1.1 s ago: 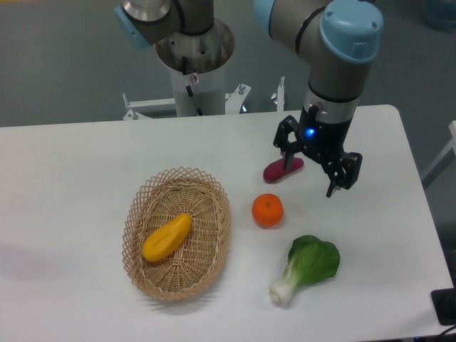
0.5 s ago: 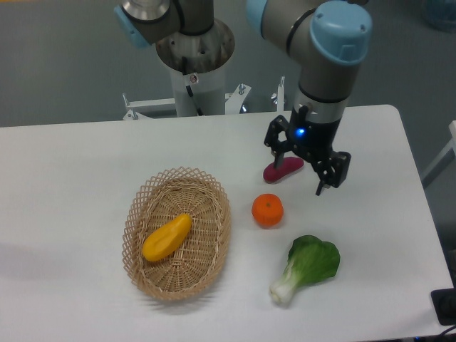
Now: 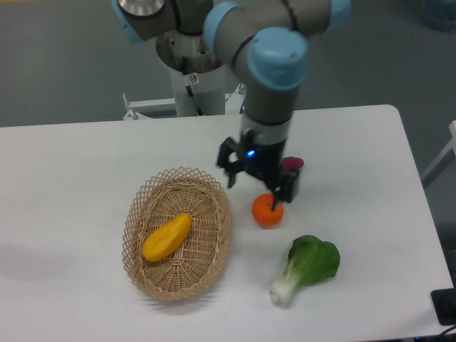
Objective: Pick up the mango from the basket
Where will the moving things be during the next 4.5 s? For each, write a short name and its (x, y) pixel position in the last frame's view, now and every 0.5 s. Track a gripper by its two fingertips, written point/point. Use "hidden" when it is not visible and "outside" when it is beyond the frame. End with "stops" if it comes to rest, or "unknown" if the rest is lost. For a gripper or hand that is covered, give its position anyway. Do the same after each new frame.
yellow mango: (167, 237) (167, 237) (167, 237) (167, 237) (167, 237) (168, 239) (170, 242) (183, 244) (234, 227) (291, 202)
gripper: (275, 206)/(235, 186) (217, 221)/(183, 200) (190, 242)/(160, 220) (187, 241)/(158, 220) (185, 244)/(156, 223) (182, 244)/(164, 231) (179, 243)/(167, 234) (193, 246)/(179, 236) (244, 232)/(228, 222) (309, 204)/(293, 192)

